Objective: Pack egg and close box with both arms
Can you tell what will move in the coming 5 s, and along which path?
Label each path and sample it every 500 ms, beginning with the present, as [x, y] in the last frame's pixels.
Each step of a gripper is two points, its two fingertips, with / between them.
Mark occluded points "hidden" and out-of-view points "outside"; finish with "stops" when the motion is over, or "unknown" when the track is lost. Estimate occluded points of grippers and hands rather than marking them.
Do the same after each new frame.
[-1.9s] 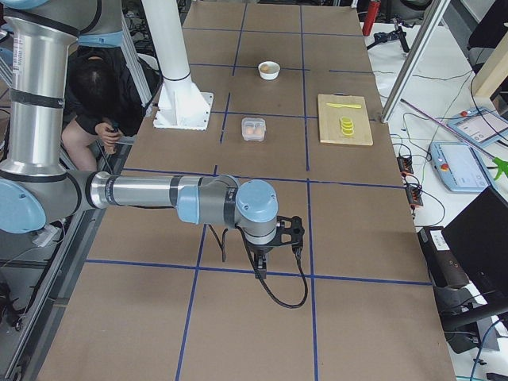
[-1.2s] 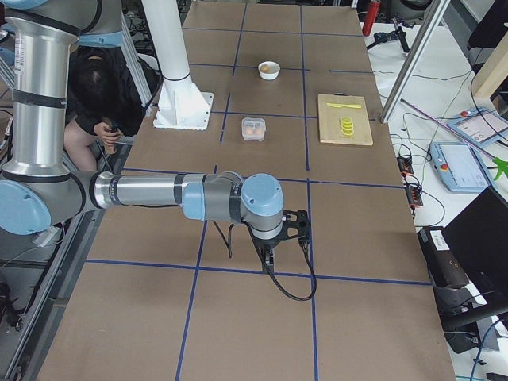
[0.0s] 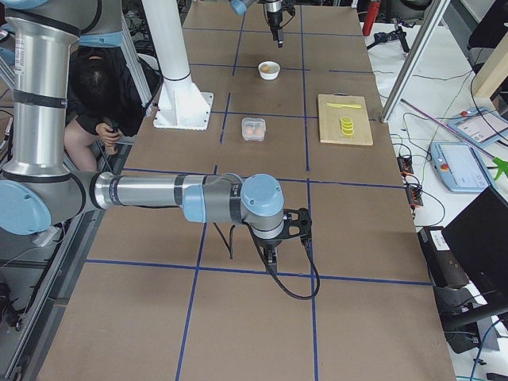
robot's left gripper: [279, 38]/[283, 45] [276, 48]/[281, 57] [274, 54]/[279, 63] [272, 57]/[276, 66] [270, 59]/[274, 68] [269, 60]/[273, 69] [269, 61]/[273, 70] [269, 61]/[273, 70] stops

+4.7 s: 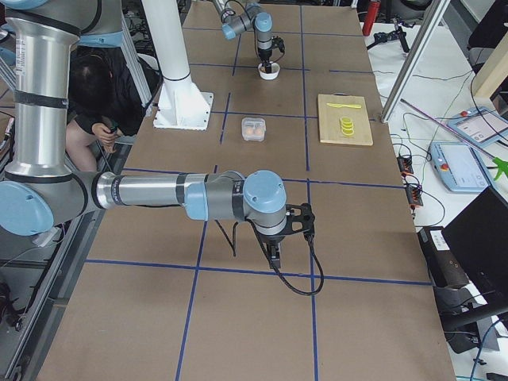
brown egg: [265, 68] [266, 69] [267, 70] [267, 70] [266, 68] [267, 76] [268, 84] [268, 93] [265, 111] [261, 117] [256, 120]
robot's left gripper: [267, 64]/[271, 73] [267, 65]/[270, 73] [267, 66]/[270, 73] [268, 67]/[270, 72] [269, 64]/[271, 70] [269, 55]/[271, 60] [275, 66]/[278, 69] [273, 91]/[274, 93] [270, 110]/[269, 113] [264, 117]/[262, 120] [261, 117]/[259, 120]

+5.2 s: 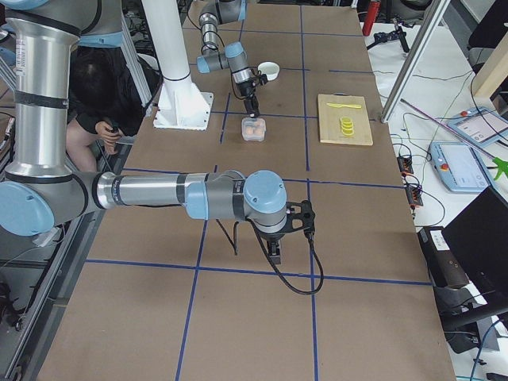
robot's left gripper: [261, 115]/[258, 119] [266, 106]/[263, 111] [278, 86]/[275, 92] [295, 55]/[291, 63] [306, 30]/[302, 39] [313, 13]/[308, 24] [317, 4]/[311, 15] [317, 4]/[311, 16] [316, 5]/[310, 17] [313, 1]/[307, 11] outside
robot's right gripper: [274, 227]/[276, 256] [274, 225]/[277, 255] [279, 203]/[279, 231] [281, 170]/[279, 194] [271, 156]/[269, 171] [261, 150]/[261, 150] [256, 138]/[256, 138] [257, 122]/[257, 122] [257, 102]/[257, 102] [267, 83]/[266, 97] [286, 89]/[287, 107]

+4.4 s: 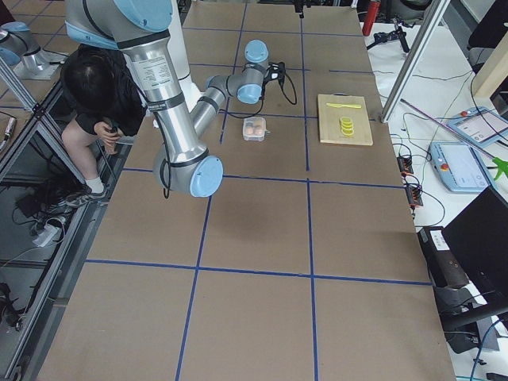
robot's left gripper: [313, 4]/[306, 14] outside/[310, 1] outside outside outside outside outside outside outside outside outside
robot's right gripper: [263, 87]/[262, 97] [281, 84]/[281, 102] [297, 119]/[303, 136] [292, 175]/[302, 198] [276, 209]/[280, 236] [272, 234]/[274, 263] [276, 252]/[277, 281] [280, 250]/[279, 280] stops

